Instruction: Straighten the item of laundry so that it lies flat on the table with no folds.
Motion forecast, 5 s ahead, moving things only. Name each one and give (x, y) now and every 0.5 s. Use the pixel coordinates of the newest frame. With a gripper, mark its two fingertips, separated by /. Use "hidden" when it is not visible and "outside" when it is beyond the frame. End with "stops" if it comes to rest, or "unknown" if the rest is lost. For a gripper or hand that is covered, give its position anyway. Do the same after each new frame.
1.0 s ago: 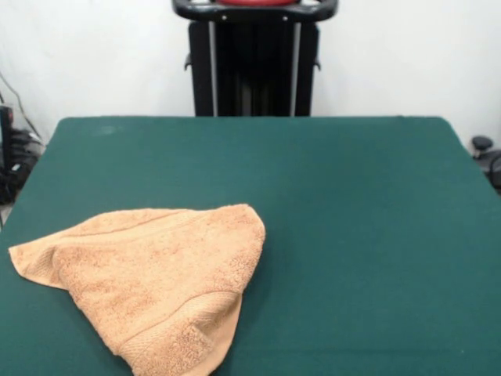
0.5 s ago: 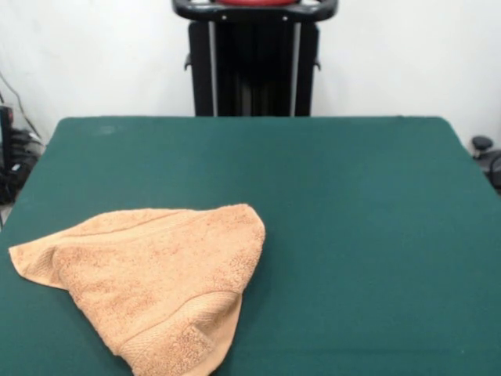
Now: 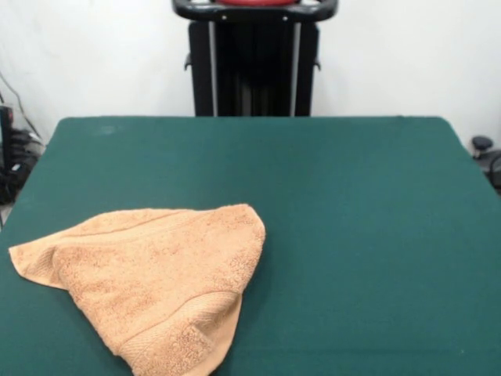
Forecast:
gripper: outside outside outside outside outside outside outside outside outside (174, 49)/(142, 30) (193, 117)/(165, 101)

